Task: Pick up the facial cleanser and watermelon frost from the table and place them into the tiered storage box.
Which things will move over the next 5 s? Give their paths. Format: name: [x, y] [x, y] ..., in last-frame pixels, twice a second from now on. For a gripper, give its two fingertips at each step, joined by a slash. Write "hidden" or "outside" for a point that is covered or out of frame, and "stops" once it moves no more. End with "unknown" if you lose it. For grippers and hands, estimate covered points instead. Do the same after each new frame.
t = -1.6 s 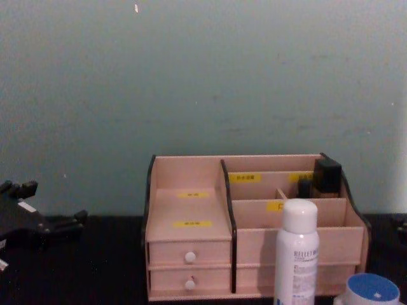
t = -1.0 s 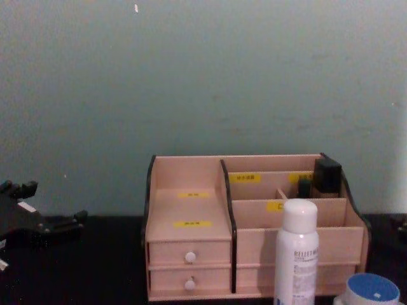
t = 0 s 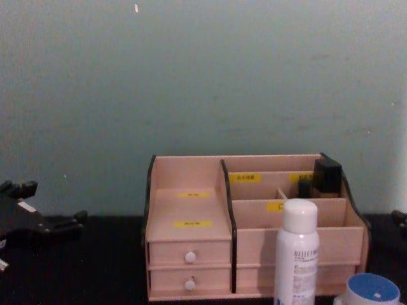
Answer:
robot's right gripper: [399, 216]/outside outside [403, 208]/outside [351, 237]/[394, 204] [322, 261]/[363, 230] [302, 266]/[342, 235] [287, 265]/[326, 236] [275, 269]/[313, 241] [272, 269]/[311, 243] [273, 269]/[312, 243] [276, 266]/[307, 245]

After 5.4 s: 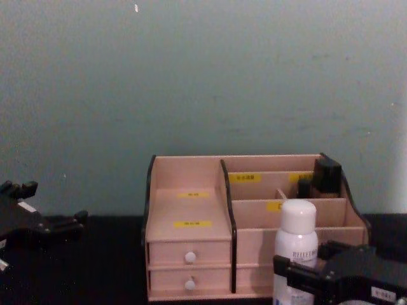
white spray bottle: [295, 263] [293, 263] [290, 250] [294, 182] [302, 137] [289, 131] [278, 135] [267, 145] [265, 155] [265, 165] [266, 170]
robot's right gripper: [280, 263]/[303, 247] [280, 263]/[303, 247] [275, 249]/[298, 234] [279, 174]/[303, 164] [288, 131]/[312, 124] [277, 123]/[301, 116] [260, 130]/[283, 122] [252, 142]/[275, 135] [251, 152]/[274, 145] [252, 161]/[275, 154] [253, 166]/[275, 160]

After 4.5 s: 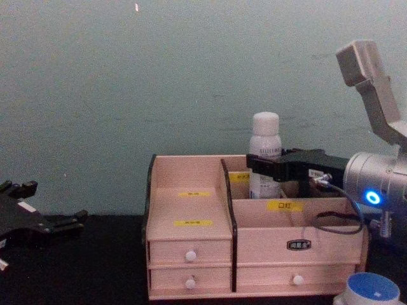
white spray bottle: [265, 165] [266, 170] [267, 175] [267, 178] stops
robot's right gripper: [252, 161]/[275, 154] [253, 166]/[275, 160] [255, 174]/[277, 168] [255, 175]/[277, 168] [249, 176]/[283, 167] [248, 175]/[285, 164] [254, 149]/[293, 139] [287, 131]/[327, 120] [339, 175]/[379, 158] [380, 238]/outside [378, 279]/outside

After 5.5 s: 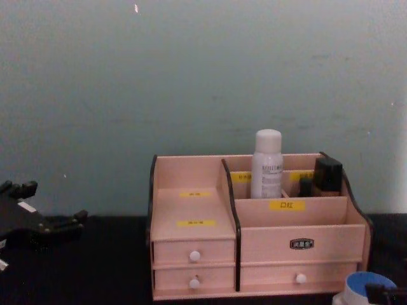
frosted jar with blue lid: [367, 302] [367, 302] [367, 302] [367, 302] [367, 302] [367, 302] [367, 302] [367, 302] [367, 302] [365, 301] [343, 278]
robot's right gripper: [372, 293]/outside [367, 296]/[404, 270] [362, 303]/[399, 277] [362, 304]/[399, 279] outside/[399, 280] outside/[397, 282] outside/[397, 282] [361, 304]/[393, 284] [364, 302]/[390, 285] [364, 303]/[390, 285] [346, 277]/[370, 259]

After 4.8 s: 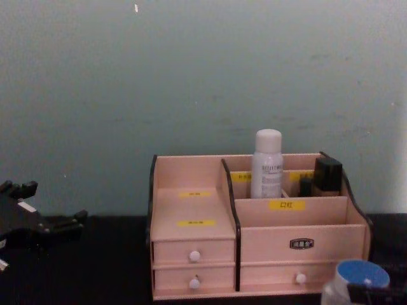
frosted jar with blue lid: [356, 294] [322, 253] [279, 212] [241, 197] [217, 196] [203, 194] [195, 190] [193, 191] [194, 195] stops
robot's right gripper: [355, 290]/[380, 271] [322, 246]/[346, 229] [276, 199]/[301, 184] [237, 189]/[261, 174] [212, 185]/[236, 172] [198, 184]/[222, 171] [190, 180]/[214, 168] [186, 181]/[211, 171] [187, 185]/[212, 175] [188, 189]/[212, 179] [188, 189]/[212, 179]

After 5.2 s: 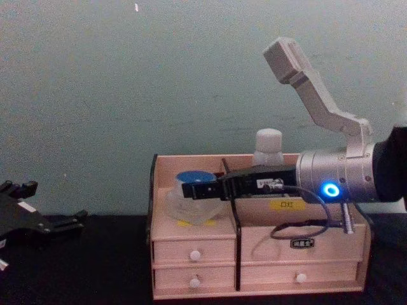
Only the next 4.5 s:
robot's right gripper: [187, 190]/[213, 180] [183, 193]/[218, 179] [194, 170]/[230, 156] [278, 184]/[311, 169] [396, 165]/outside outside outside stops

